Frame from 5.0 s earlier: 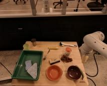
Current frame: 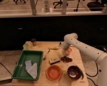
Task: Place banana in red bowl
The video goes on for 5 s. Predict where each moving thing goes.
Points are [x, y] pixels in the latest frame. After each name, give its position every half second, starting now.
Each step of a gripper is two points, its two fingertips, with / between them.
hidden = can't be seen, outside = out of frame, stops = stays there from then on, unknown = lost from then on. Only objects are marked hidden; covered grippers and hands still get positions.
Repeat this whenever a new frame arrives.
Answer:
robot's right gripper: [62, 56]/[61, 47] [61, 57]/[58, 48] [60, 57]/[57, 48] [60, 57]/[57, 49] [59, 57]/[57, 49] [59, 57]/[57, 50] [59, 57]/[57, 50] [60, 58]/[57, 49] [60, 56]/[57, 47] [60, 54]/[57, 46] [58, 53]/[55, 45]

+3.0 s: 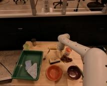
yellow banana: [53, 48] [53, 48] [53, 48] [53, 48] [53, 48] [54, 49] [55, 50] [56, 51] [57, 53] [57, 54] [58, 55]
robot's right gripper: [59, 57]/[57, 50] [60, 58]/[57, 49] [60, 56]/[57, 47] [60, 54]/[57, 46] [58, 53]/[55, 45] [57, 53]/[54, 46] [56, 51]/[55, 49] [56, 50]/[56, 49] [57, 47]/[57, 47] [59, 48]/[59, 47] [61, 48]/[61, 48]

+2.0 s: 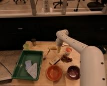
yellow banana: [53, 48] [54, 49] [55, 50] [56, 51] [57, 53] [57, 54] [58, 55] [59, 56] [60, 57] [61, 58] [62, 59]
robot's right gripper: [58, 53]/[55, 45] [57, 53]/[54, 46] [56, 51]/[55, 49] [56, 50]/[56, 49] [57, 47]/[57, 47] [59, 48]/[59, 47] [61, 48]/[61, 48] [63, 50]/[63, 49] [65, 52]/[64, 51] [65, 55]/[65, 55] [64, 58]/[64, 58]

